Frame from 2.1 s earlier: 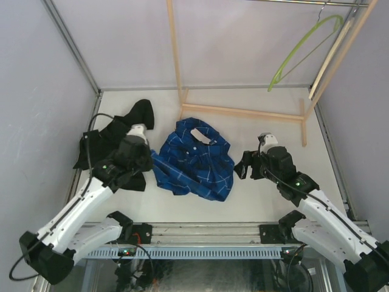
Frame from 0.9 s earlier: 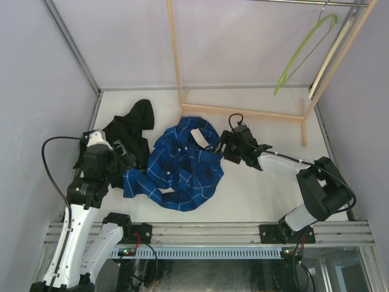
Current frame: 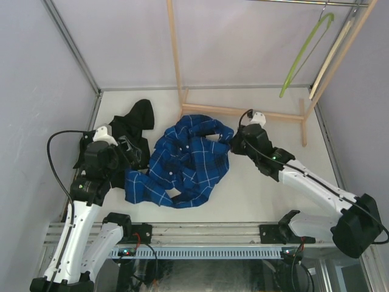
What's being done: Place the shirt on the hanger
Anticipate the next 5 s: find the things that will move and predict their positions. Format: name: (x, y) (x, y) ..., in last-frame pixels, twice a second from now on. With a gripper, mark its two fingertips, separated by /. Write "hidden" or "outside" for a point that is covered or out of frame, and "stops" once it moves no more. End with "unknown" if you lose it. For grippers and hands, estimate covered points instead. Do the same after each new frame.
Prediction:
blue plaid shirt: (184, 163) (194, 151) (207, 137) (212, 164) (212, 164) (212, 164) (212, 164) (213, 164) (213, 164) (213, 164) (215, 158)
robot's left gripper: (125, 156)/(140, 150) (128, 149)/(142, 144) (125, 147)/(142, 142) (147, 137)/(164, 142) (176, 141)/(193, 155) (187, 152)/(203, 160) (193, 160)/(200, 162) (189, 152)/(189, 152) (189, 154)/(189, 154) (194, 155)/(194, 155) (195, 144)/(195, 144)
robot's right gripper: (231, 141)/(231, 141) (219, 84)/(220, 84) (207, 85)/(208, 85) (225, 156)/(226, 156) (233, 155)/(233, 154) (231, 156)/(231, 155) (230, 156)/(231, 155) (230, 164)/(234, 162) (226, 175)/(232, 174) (235, 177)/(237, 177) (241, 151)/(242, 151)

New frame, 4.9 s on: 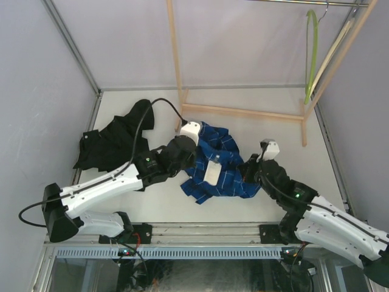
blue plaid shirt: (214, 164) (218, 142) (217, 123) (224, 127) (221, 164) (220, 170) (219, 171) (220, 172) (222, 175) (218, 177) (218, 177)
robot's left gripper: (195, 151)/(195, 151) (187, 104)/(187, 104) (186, 71)/(186, 71) (183, 78)/(183, 78) (193, 157)/(193, 157) (197, 167)/(197, 167) (198, 162)/(198, 162) (191, 150)/(191, 150) (183, 158)/(183, 158) (193, 164)/(193, 164) (191, 157)/(191, 157)
robot's right gripper: (239, 166)/(239, 166) (253, 112)/(253, 112) (280, 64)/(280, 63) (267, 80)/(268, 79) (239, 151)/(240, 151) (233, 170)/(234, 170) (236, 163)/(236, 163) (240, 155)/(241, 155) (237, 175)/(237, 174) (239, 157)/(239, 157) (232, 151)/(237, 152)

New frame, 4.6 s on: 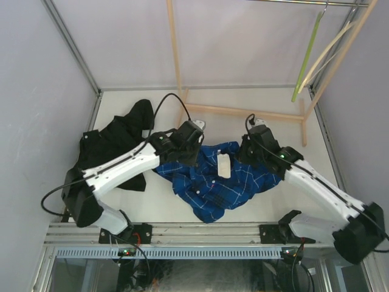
robot's left gripper: (195, 161)/(195, 161) (188, 155)/(191, 156) (182, 149)/(196, 152) (158, 134)/(177, 134) (143, 127)/(165, 126) (133, 129)/(156, 127) (133, 130)/(156, 128) (133, 131)/(157, 130) (134, 131)/(157, 130) stops
robot's right gripper: (236, 157)/(236, 157) (232, 151)/(240, 152) (239, 152)/(256, 153) (249, 160)/(268, 163) (276, 138)/(296, 141) (282, 88)/(306, 92) (295, 59)/(317, 66) (297, 37)/(319, 45) (295, 38)/(316, 46) (304, 46)/(316, 51) (310, 49)/(315, 51)

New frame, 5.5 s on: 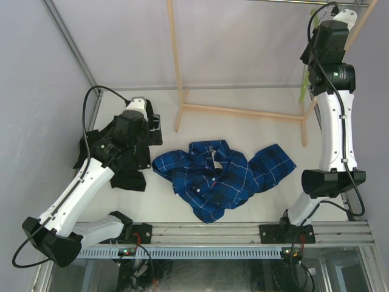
green hanger: (309, 50) (309, 52) (307, 55) (303, 59) (298, 64) (277, 88) (256, 114) (234, 139) (224, 153) (217, 166) (209, 167)
cream hanger: (336, 55) (336, 56) (337, 59) (340, 65) (343, 70) (346, 77) (349, 83) (352, 90) (351, 90) (350, 88) (354, 89)
wooden clothes rack: (258, 64) (258, 64) (258, 66) (259, 70) (261, 74) (261, 76) (261, 79) stops
robot's left gripper: (137, 133)/(159, 133) (135, 133)/(158, 132) (132, 131)/(156, 130) (130, 131)/(153, 130) (130, 131)/(153, 129) (130, 131)/(154, 129) (131, 131)/(154, 130) (141, 129)/(162, 134) (166, 138)/(180, 161) (178, 152)/(183, 162) (180, 161)/(181, 162)
robot's right gripper: (311, 50)/(316, 52) (307, 47)/(310, 48) (304, 45)/(307, 46) (299, 57)/(302, 57) (297, 58)/(299, 58) (299, 75)/(301, 74) (288, 88)/(290, 88) (238, 132)/(239, 130) (221, 159)/(222, 157) (221, 168)/(222, 167) (222, 157)/(227, 151)

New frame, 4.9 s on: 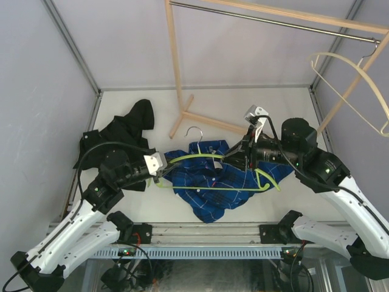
green hanger: (210, 169) (207, 159) (205, 152) (204, 151) (203, 151) (204, 151) (205, 153) (205, 153) (203, 152) (200, 151) (196, 150)
cream hanger: (356, 90) (348, 86) (353, 88) (349, 86) (349, 86) (348, 85) (348, 84) (344, 86) (327, 83) (303, 76) (252, 59)
robot's left gripper: (181, 160)/(181, 162) (174, 155)/(174, 157) (170, 152)/(171, 153) (169, 150)/(170, 151) (168, 150)/(169, 150) (169, 150)/(169, 151) (171, 151)/(171, 152) (170, 151)/(170, 152) (169, 151)/(170, 152) (165, 149)/(165, 150) (160, 148)/(160, 149)
robot's right gripper: (222, 159)/(225, 154) (249, 138)/(266, 134) (288, 147)/(306, 159) (263, 136)/(283, 135) (337, 80)/(374, 88) (376, 71)/outside (366, 78)/(387, 90) (339, 79)/(357, 84) (323, 92)/(331, 93) (300, 86)/(302, 86) (244, 67)/(246, 66)

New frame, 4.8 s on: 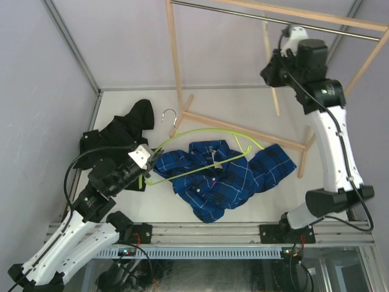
black garment: (119, 147) (119, 147) (119, 147) (119, 147) (119, 147) (119, 147) (119, 147) (108, 146) stops
green hanger: (199, 150) (190, 151) (194, 153) (196, 153) (198, 154) (198, 154) (198, 155) (197, 153) (197, 153) (197, 157) (197, 164)
cream hanger: (272, 62) (222, 55) (225, 57) (218, 59) (209, 59) (210, 54) (194, 42) (152, 37) (139, 38) stops
wooden clothes rack: (261, 81) (261, 81) (261, 81) (261, 81) (261, 81) (260, 78) (228, 67) (186, 62) (181, 62) stops
robot's left gripper: (163, 149)/(164, 149) (153, 145)/(154, 146) (157, 147)/(157, 147) (159, 148)/(160, 148) (161, 149)/(162, 149) (162, 150)/(162, 150) (161, 149)/(161, 150) (160, 149)/(161, 150) (160, 150)/(161, 151) (160, 152)/(161, 153) (161, 148)/(161, 149)
robot's right gripper: (263, 73)/(265, 73) (224, 66)/(231, 65) (246, 81)/(266, 76) (313, 107)/(336, 115) (322, 127)/(337, 143) (320, 108)/(338, 119) (289, 82)/(308, 86) (237, 75)/(254, 74) (251, 86)/(270, 86) (265, 104)/(283, 108) (239, 135)/(253, 125)

